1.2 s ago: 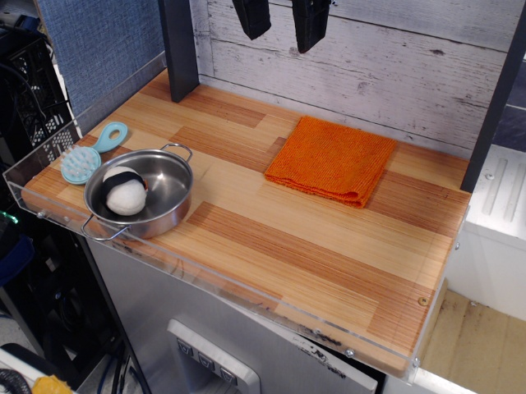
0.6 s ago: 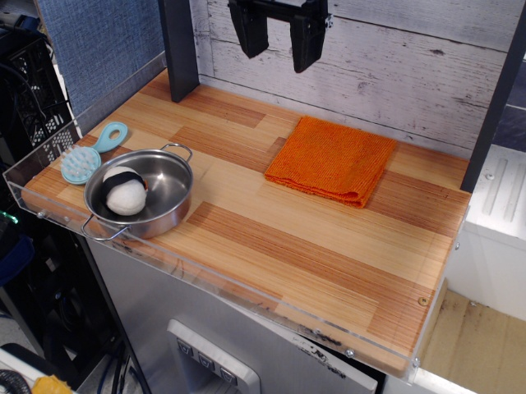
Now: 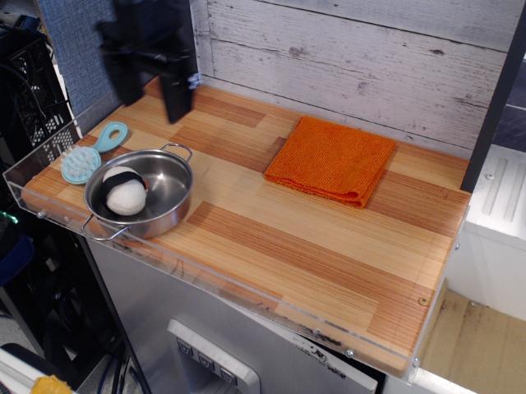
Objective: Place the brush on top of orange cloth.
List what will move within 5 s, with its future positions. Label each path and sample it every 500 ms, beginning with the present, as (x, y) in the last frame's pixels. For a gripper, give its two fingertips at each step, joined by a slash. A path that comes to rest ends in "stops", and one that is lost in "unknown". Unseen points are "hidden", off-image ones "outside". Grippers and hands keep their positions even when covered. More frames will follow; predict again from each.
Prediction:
light blue brush: (92, 154) (94, 154) (101, 156) (109, 158) (94, 146) (71, 121) (179, 91) (298, 77) (309, 104) (310, 135) (314, 149)
steel pot with handles: (139, 193) (140, 194) (148, 197) (155, 200) stops
white and black toy sushi: (125, 191) (126, 192) (134, 193) (142, 194) stops
black robot gripper: (131, 101)/(176, 120) (71, 108)/(116, 124) (80, 130)/(125, 143) (89, 152)/(135, 163) (83, 143)/(114, 151) (69, 117)/(86, 123) (174, 88)/(196, 93) (291, 75)/(317, 79) (302, 102)/(328, 106) (303, 133)/(327, 137) (302, 125)/(341, 133)

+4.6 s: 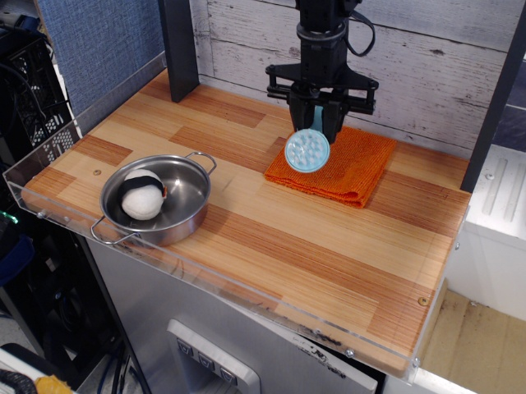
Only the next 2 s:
light blue brush: (311, 140) (314, 152) (316, 159) stops
black robot gripper: (304, 138)/(328, 142) (301, 121)/(344, 131) (274, 54)/(335, 69) (245, 38)/(307, 52) (222, 38)/(284, 53)

